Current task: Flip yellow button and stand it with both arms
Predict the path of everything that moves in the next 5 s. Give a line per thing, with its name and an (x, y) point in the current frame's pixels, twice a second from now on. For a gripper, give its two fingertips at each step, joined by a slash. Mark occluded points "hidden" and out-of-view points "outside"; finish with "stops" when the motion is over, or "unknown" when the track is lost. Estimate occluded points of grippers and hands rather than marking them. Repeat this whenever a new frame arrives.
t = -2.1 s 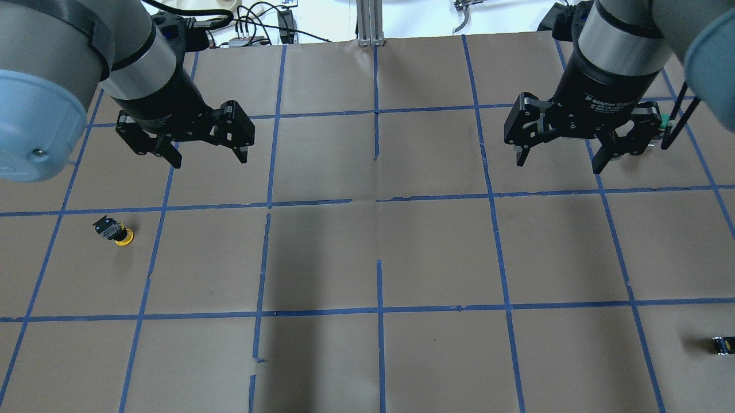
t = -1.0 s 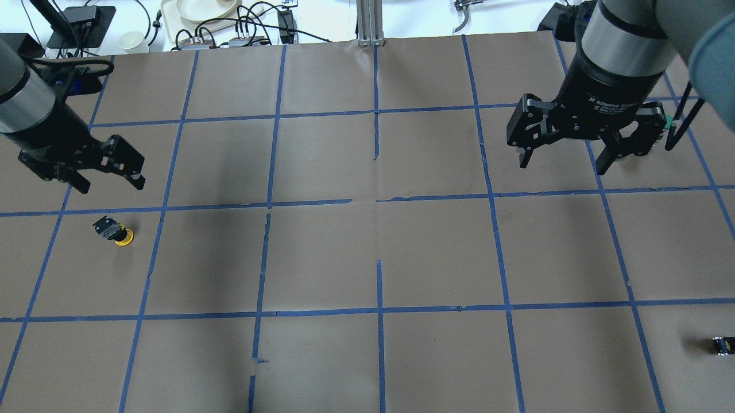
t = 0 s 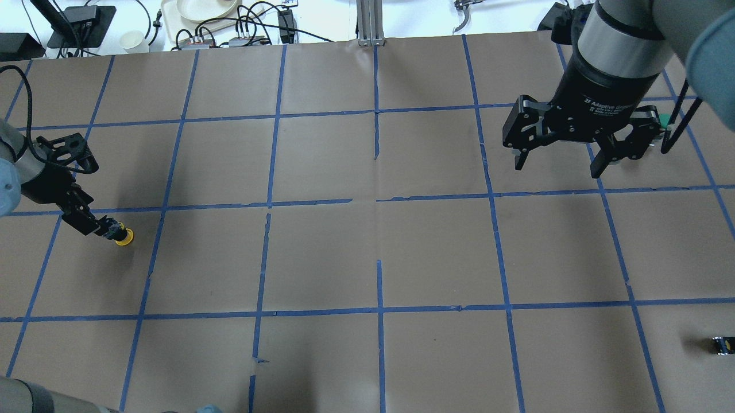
yellow push button: (114, 231) (114, 231) (114, 231) (115, 231) (135, 224) (193, 204) (272, 176) (339, 152) (403, 129) (451, 109) (455, 104)
robot's left gripper: (90, 204)/(104, 231) (106, 223)/(116, 247) (100, 226)/(108, 244) (99, 222)/(107, 239) (112, 218)/(116, 229) (173, 201)/(175, 209) (254, 179)/(255, 183) (342, 158)/(343, 160) (412, 136)/(411, 136) (439, 125)/(438, 126) (441, 121)/(440, 122)
robot's right gripper: (521, 168)/(591, 176) (521, 166)/(591, 174) (522, 164)/(593, 172) (523, 163)/(594, 170) (522, 165)/(593, 172) (523, 165)/(593, 172) (519, 154)/(586, 169) (502, 94)/(549, 142) (478, 66)/(514, 125) (471, 61)/(503, 120) (469, 65)/(498, 121)

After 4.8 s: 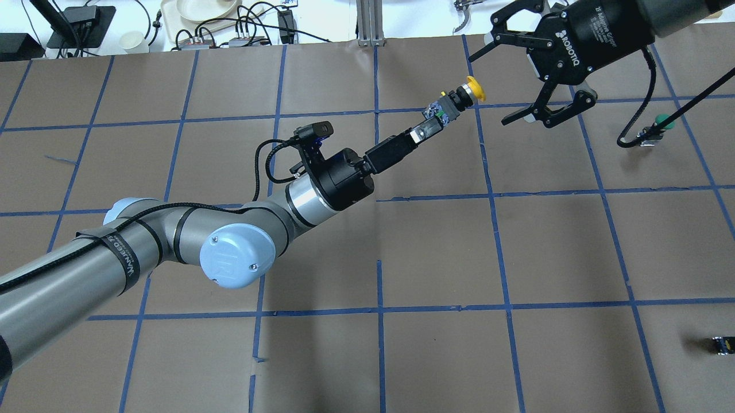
yellow push button: (455, 103) (455, 104) (455, 106) (455, 105) (459, 102) (484, 95) (544, 122) (607, 163) (661, 193) (686, 207) (695, 214)
robot's left gripper: (441, 121)/(440, 122) (442, 122)/(441, 123) (442, 123)/(442, 125) (442, 123)/(442, 125) (441, 123)/(439, 124) (436, 134)/(430, 133) (394, 166)/(397, 164) (332, 180)/(358, 170) (242, 195)/(287, 190) (175, 195)/(232, 191) (153, 171)/(215, 168)
robot's right gripper: (470, 63)/(502, 121) (466, 68)/(493, 122) (457, 69)/(483, 120) (456, 80)/(473, 114) (459, 82)/(472, 108) (481, 72)/(495, 98) (544, 97)/(564, 116) (595, 149)/(620, 157) (654, 177)/(677, 178) (681, 194)/(703, 193) (688, 200)/(709, 199)

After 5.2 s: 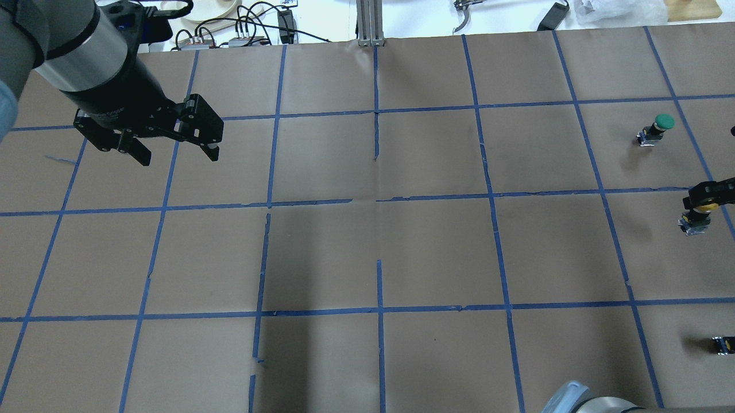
yellow push button: (698, 217) (699, 215) (695, 215) (694, 215) (692, 214) (688, 213) stops
robot's left gripper: (153, 161)/(214, 157) (155, 153)/(217, 144) stops
robot's right gripper: (693, 204)/(713, 203) (700, 205)/(720, 205) (693, 200)/(712, 201) (692, 201)/(712, 201) (691, 204)/(710, 204) (684, 205)/(703, 206) (685, 207)/(705, 208) (683, 207)/(719, 210) (695, 205)/outside (666, 179)/(727, 186) (579, 169)/(649, 177)

